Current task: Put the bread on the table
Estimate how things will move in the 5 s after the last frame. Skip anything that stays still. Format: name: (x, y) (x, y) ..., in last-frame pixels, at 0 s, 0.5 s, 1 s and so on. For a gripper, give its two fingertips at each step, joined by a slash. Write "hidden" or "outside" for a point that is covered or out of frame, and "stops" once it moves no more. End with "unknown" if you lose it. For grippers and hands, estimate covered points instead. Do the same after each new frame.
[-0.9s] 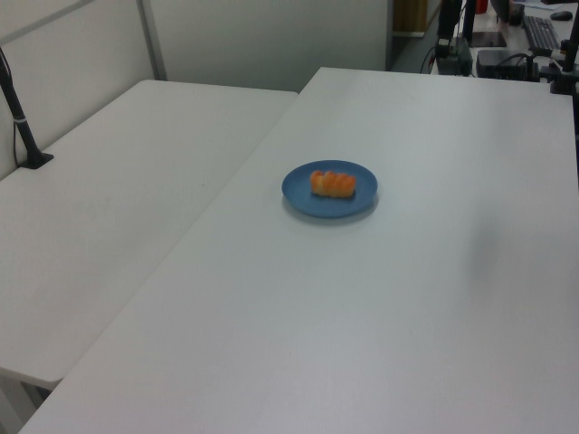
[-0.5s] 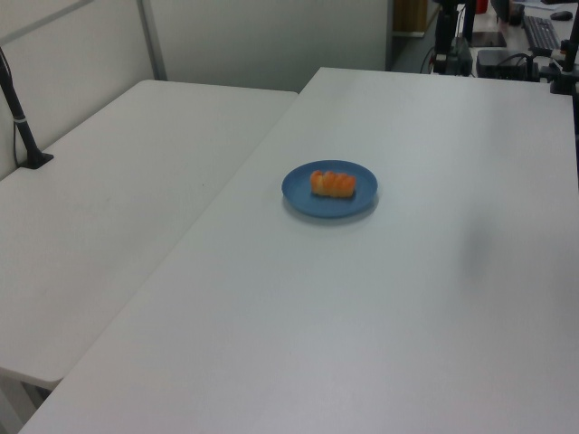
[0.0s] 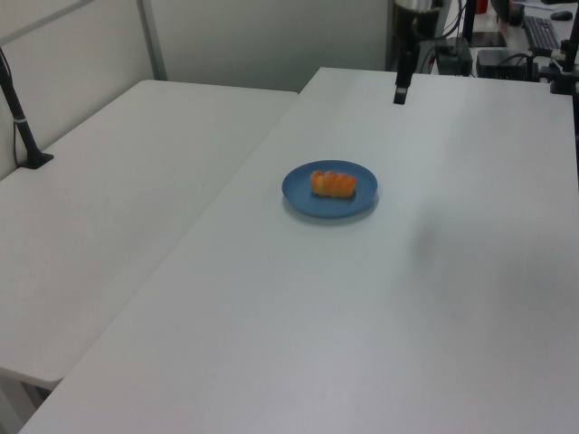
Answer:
orange bread roll: (333, 184) (333, 184) (333, 184) (333, 184) (333, 184) (333, 182) (332, 164) (342, 131) (361, 103) (377, 103) (375, 115)
gripper: (404, 85)/(399, 103) (360, 112)/(350, 130) (345, 141)/(335, 161) (340, 155)/(331, 176) (337, 164)/(327, 185) (336, 174)/(330, 187) (334, 162)/(329, 170) (342, 130)/(337, 137) (368, 88)/(362, 95) (379, 97)/(375, 105) (377, 108)/(373, 117)

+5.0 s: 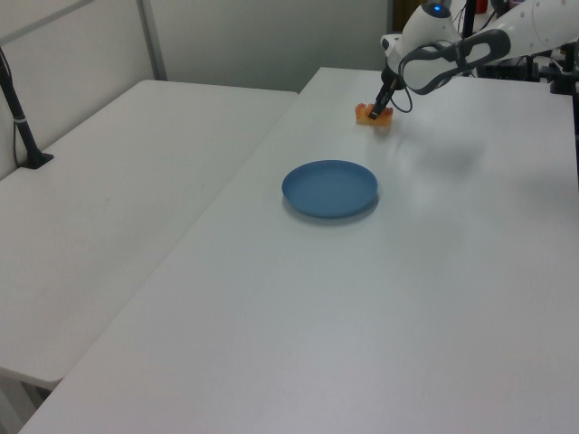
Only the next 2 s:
gripper: (377, 108)/(373, 117) (382, 87)/(372, 106) (397, 29)/(383, 40) (425, 18)/(402, 20) (448, 36)/(427, 44)

